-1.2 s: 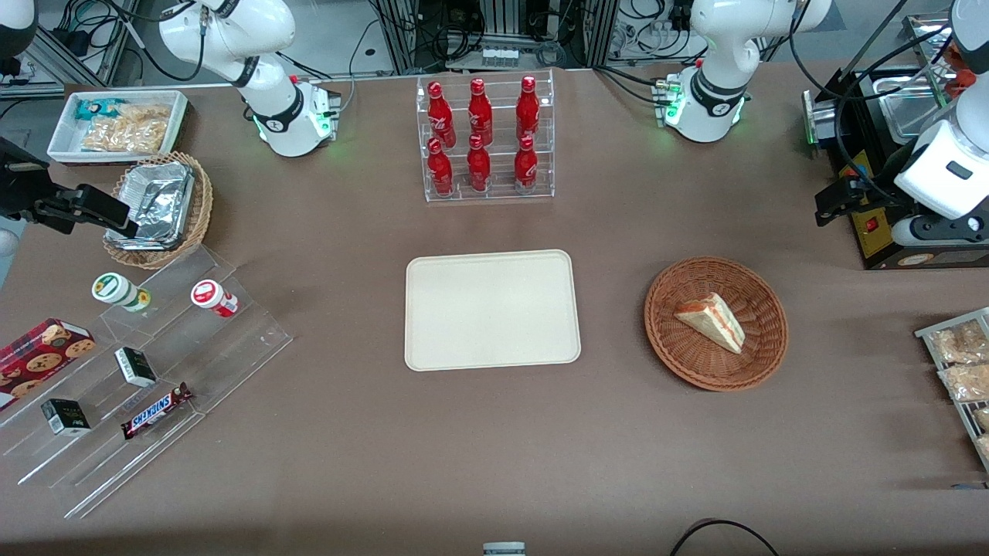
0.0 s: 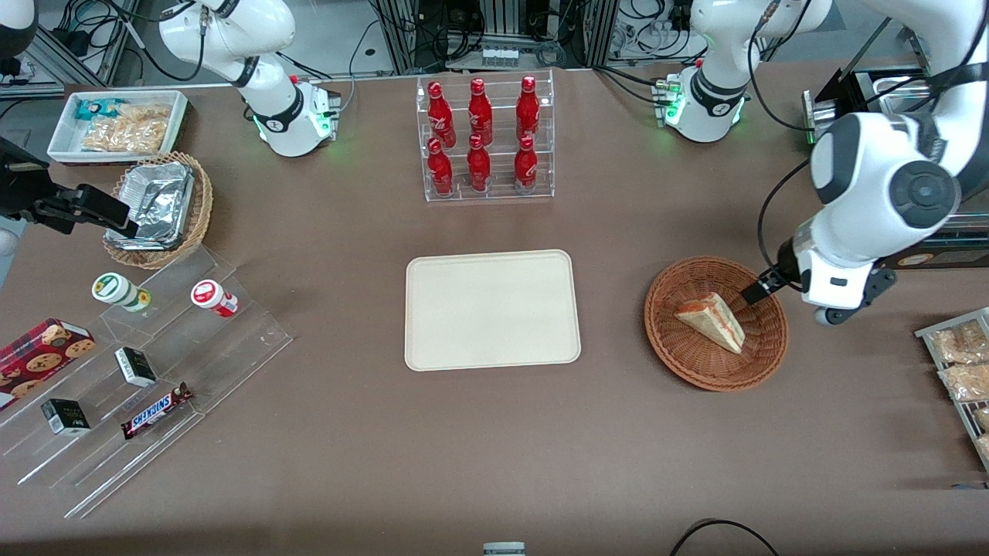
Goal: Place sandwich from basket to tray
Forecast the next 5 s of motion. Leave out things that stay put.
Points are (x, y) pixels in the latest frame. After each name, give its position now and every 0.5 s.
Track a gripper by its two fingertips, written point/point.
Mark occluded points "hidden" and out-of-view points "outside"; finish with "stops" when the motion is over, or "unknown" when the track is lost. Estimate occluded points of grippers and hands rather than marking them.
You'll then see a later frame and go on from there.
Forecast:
triangular sandwich: (711, 321) (711, 321) (711, 321) (711, 321) (711, 321) (710, 328) (684, 321) (585, 317) (524, 311) (493, 307) (490, 306)
gripper: (749, 295)/(786, 268) (730, 310)/(750, 273) (716, 312)/(735, 276) (710, 322)/(727, 287) (704, 326)/(719, 295) (707, 321)/(711, 312) (685, 307)/(690, 301) (576, 296)/(583, 291) (510, 287)/(516, 285) (489, 286)/(496, 285) (488, 290)/(498, 288)

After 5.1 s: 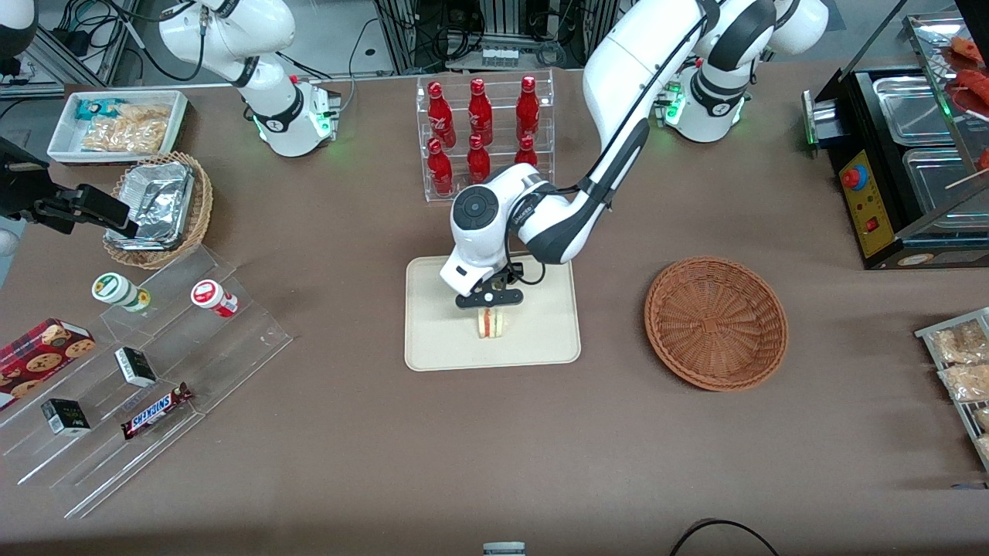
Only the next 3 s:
gripper: (485, 290)/(500, 288) (475, 295)/(517, 286) (582, 285)/(629, 259) (718, 249)/(773, 224) (793, 207)/(852, 193) (832, 194)/(894, 185) (822, 206)/(885, 200)

